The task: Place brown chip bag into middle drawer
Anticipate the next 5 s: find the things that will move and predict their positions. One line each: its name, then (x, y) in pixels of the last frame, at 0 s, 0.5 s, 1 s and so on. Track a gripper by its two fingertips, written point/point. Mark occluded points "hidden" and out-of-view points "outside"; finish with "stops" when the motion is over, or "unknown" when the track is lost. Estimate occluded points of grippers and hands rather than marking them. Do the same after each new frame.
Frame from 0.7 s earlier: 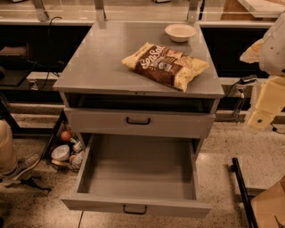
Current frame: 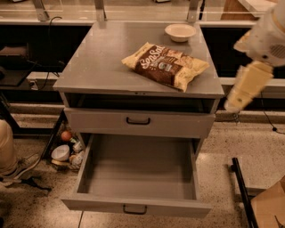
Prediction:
brown chip bag: (165, 66) (165, 66) (165, 66) (163, 66) (162, 65) (160, 64) (159, 63) (171, 66) (172, 76) (164, 98) (147, 139)
robot gripper: (232, 111)/(226, 106) (204, 91)/(205, 85) (177, 71)/(185, 65) (170, 73)/(180, 67) (163, 75)/(175, 69) (159, 75)/(168, 70) (164, 68)/(167, 66) (178, 72)/(181, 69) (180, 82)/(183, 79) (172, 104)/(175, 101) (155, 144)/(157, 142)

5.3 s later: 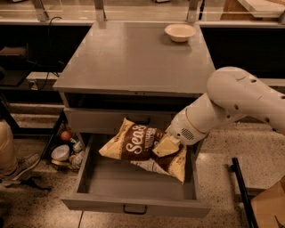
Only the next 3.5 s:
brown chip bag: (147, 149) (145, 152) (139, 159) (138, 165) (139, 167) (137, 163) (137, 164) (137, 168)
robot gripper: (155, 154)/(157, 151) (152, 157)/(155, 154) (146, 163)/(149, 160) (143, 169)/(146, 166) (143, 170)/(145, 167) (140, 166)/(143, 164) (139, 168)/(142, 162) (137, 173)/(143, 161)

